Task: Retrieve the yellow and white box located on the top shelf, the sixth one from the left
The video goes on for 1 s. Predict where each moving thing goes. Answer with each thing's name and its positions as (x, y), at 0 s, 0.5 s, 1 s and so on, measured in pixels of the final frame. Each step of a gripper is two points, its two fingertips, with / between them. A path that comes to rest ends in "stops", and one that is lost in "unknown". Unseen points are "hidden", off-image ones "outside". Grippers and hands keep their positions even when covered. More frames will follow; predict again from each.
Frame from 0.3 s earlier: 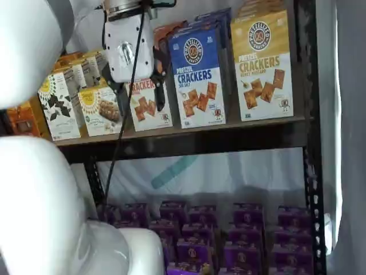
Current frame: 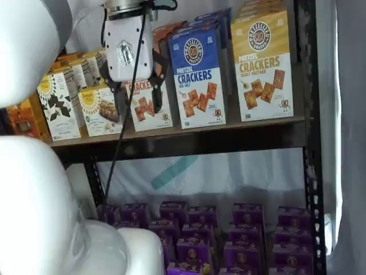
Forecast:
robot gripper: (120, 115)/(157, 113) (128, 107)/(170, 100) (173, 95)/(211, 85)

